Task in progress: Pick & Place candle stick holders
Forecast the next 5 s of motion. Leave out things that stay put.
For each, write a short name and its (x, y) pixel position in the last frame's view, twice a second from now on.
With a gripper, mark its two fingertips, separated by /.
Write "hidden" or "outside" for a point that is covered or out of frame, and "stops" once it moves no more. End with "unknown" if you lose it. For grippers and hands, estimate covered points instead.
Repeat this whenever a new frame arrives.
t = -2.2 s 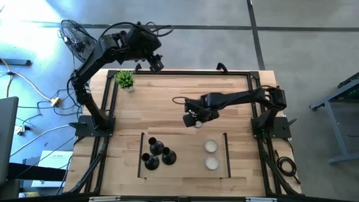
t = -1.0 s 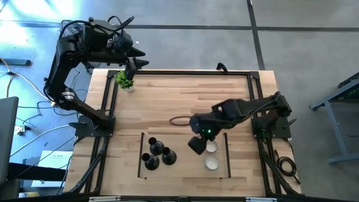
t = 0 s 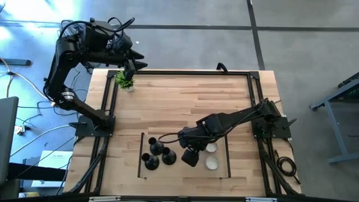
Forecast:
robot's left gripper: (144, 57)/(147, 65) (144, 60)/(147, 67) (143, 62)/(146, 69) (142, 64)/(145, 71) (142, 64)/(145, 71) (142, 63)/(144, 71) (143, 60)/(146, 68) (142, 57)/(145, 65) (145, 59)/(148, 66) (155, 61)/(157, 67) (141, 51)/(141, 52)
robot's right gripper: (189, 158)/(194, 148) (189, 157)/(195, 147) (187, 154)/(194, 145) (185, 154)/(194, 142) (185, 154)/(194, 143) (186, 140)/(196, 131) (176, 121)/(184, 112) (152, 92)/(153, 80) (154, 65)/(153, 59) (165, 51)/(165, 51) (210, 42)/(210, 42)

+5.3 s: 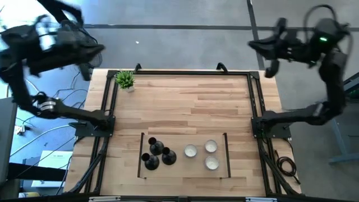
robot's left gripper: (108, 46)/(108, 46) (53, 67)/(53, 67) (56, 86)/(56, 86) (97, 96)/(97, 96) (127, 107)/(127, 107) (136, 109)/(136, 109) (142, 105)/(142, 105) (142, 106)/(142, 106) (142, 108)/(142, 108) (142, 105)/(142, 105) (142, 104)/(142, 104)
robot's right gripper: (243, 42)/(243, 42) (259, 59)/(259, 59) (234, 72)/(234, 72) (227, 86)/(227, 86) (220, 95)/(220, 95) (220, 101)/(220, 101) (220, 100)/(220, 100) (218, 103)/(218, 103) (223, 103)/(223, 103) stops

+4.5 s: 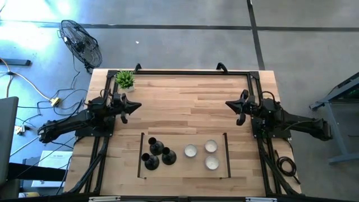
robot's left gripper: (142, 105)/(142, 105) (142, 104)/(142, 104) (142, 104)/(142, 104) (142, 104)/(142, 104) (142, 104)/(142, 104) (143, 111)/(143, 111) (143, 115)/(143, 116) stops
robot's right gripper: (225, 102)/(225, 102) (225, 102)/(225, 102) (224, 104)/(224, 104) (224, 104)/(224, 104) (224, 104)/(224, 104) (225, 106)/(225, 106) (227, 113)/(227, 113) stops

